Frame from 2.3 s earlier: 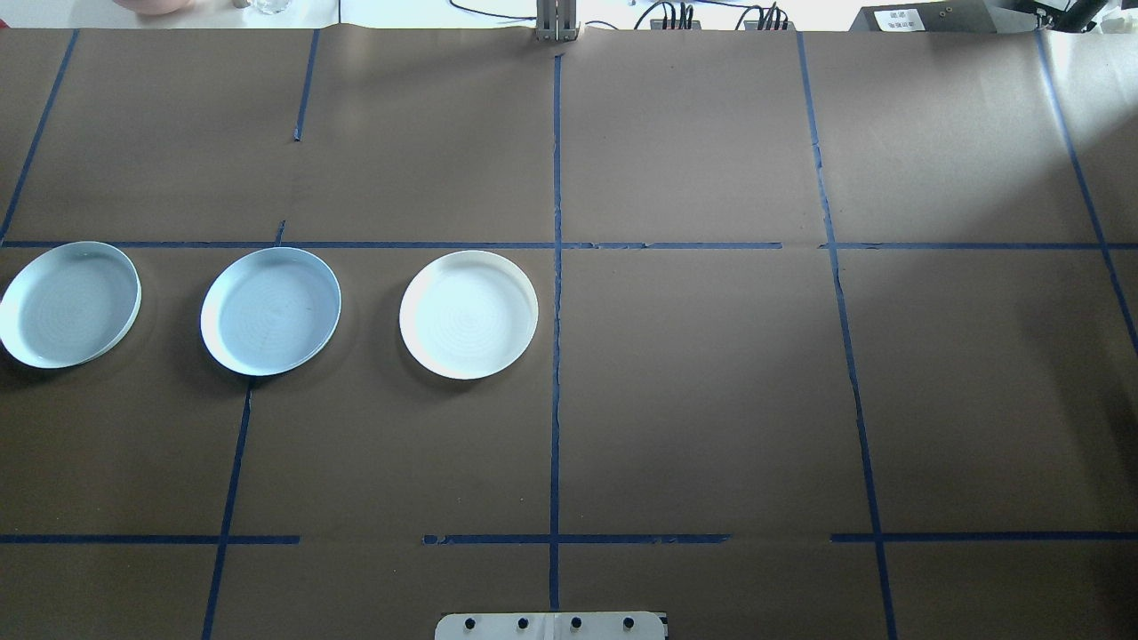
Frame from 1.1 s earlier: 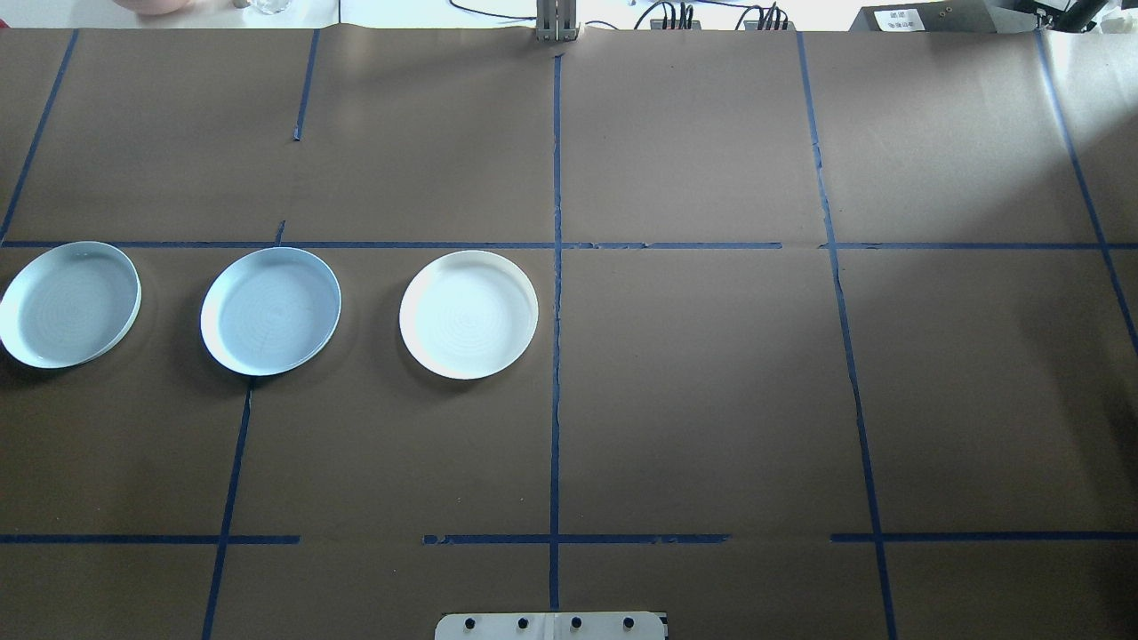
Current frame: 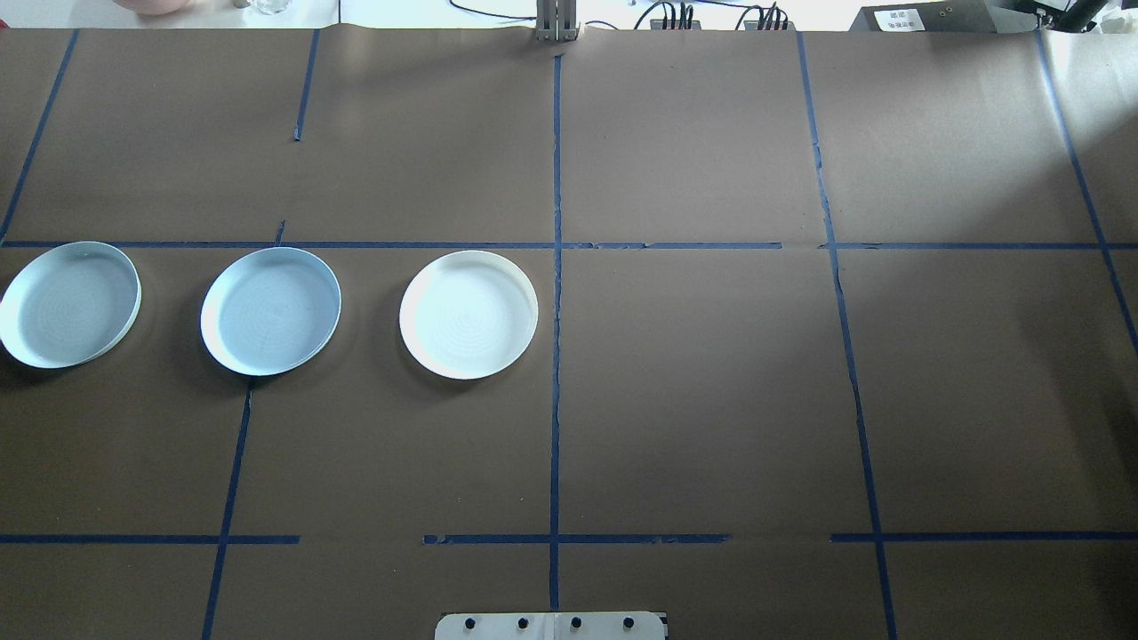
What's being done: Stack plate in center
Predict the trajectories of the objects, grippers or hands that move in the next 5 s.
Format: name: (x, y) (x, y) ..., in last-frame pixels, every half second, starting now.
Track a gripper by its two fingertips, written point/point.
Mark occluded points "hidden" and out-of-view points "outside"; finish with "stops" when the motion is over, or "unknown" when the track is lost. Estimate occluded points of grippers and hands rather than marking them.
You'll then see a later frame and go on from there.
pale blue plate: (69, 304) (69, 304) (69, 304) (69, 304) (73, 308) (70, 321) (106, 292) (191, 275) (252, 295) (265, 298) (266, 301)
robot gripper: outside (27, 283)/(0, 287) (38, 295)/(0, 299) (31, 300)/(3, 305) (25, 299)/(17, 304) (15, 310)/(8, 315) (54, 284)/(47, 288) (139, 266)/(132, 271) (199, 286)/(192, 290) (212, 289)/(204, 293) (217, 285)/(198, 289)

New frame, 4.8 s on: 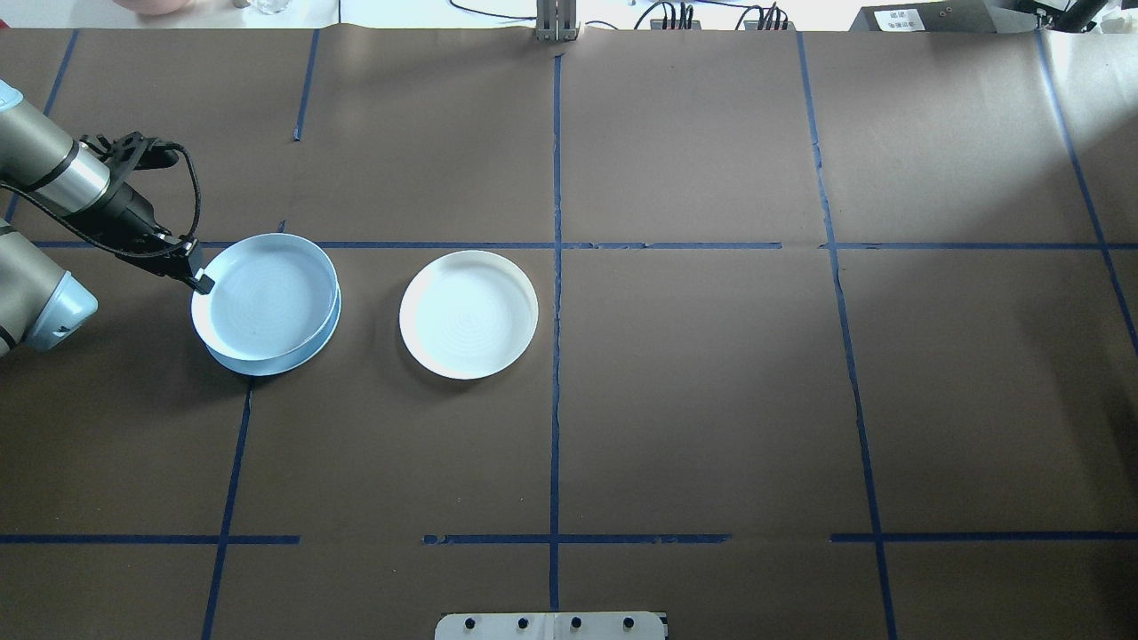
white plate: (468, 315) (468, 315) (468, 315) (468, 315) (468, 315) (469, 315) (478, 314) (477, 303) (392, 278) (295, 279) (259, 282)
robot gripper: (212, 286)/(204, 292) (226, 283)/(187, 285) (275, 260)/(224, 261) (365, 263)/(310, 268) (424, 287)/(367, 296) (430, 313)/(389, 320) (421, 321)/(416, 326) (416, 305)/(410, 311) (331, 278)/(324, 284) (236, 275)/(229, 281) (199, 277)/(192, 282)

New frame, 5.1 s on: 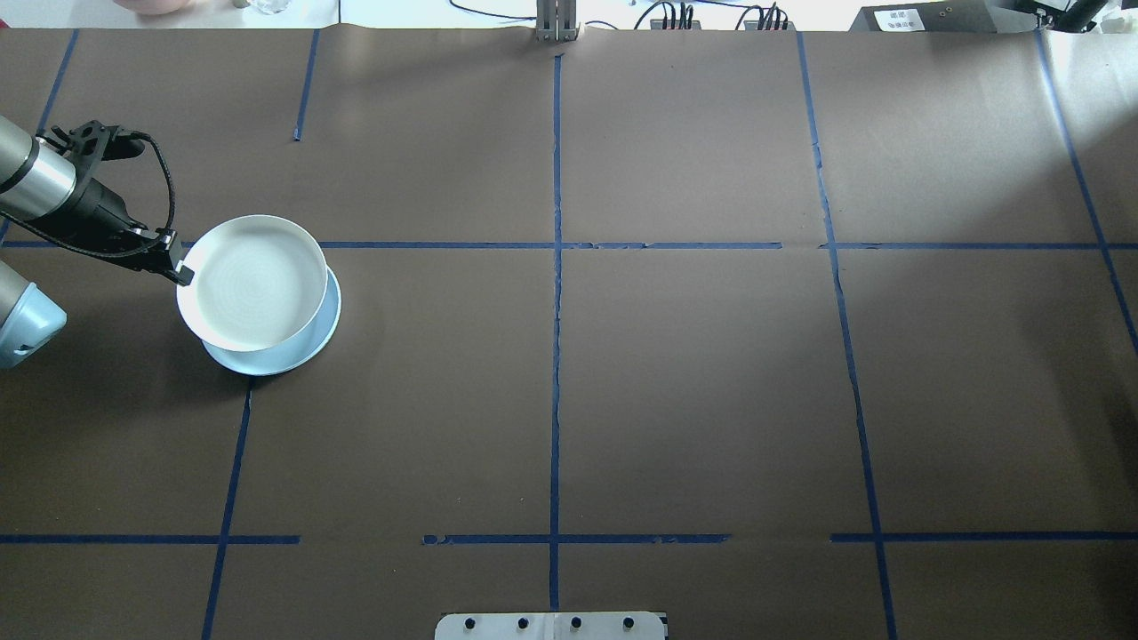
white plate: (253, 283) (254, 290) (257, 296) (260, 297) (264, 302) stops
robot gripper: (192, 277)/(185, 283) (194, 285)/(187, 290) (197, 289)/(190, 295) (200, 290)/(193, 295) (208, 290)/(186, 294) (205, 283)/(160, 286) (142, 247)/(84, 249) outside outside outside outside

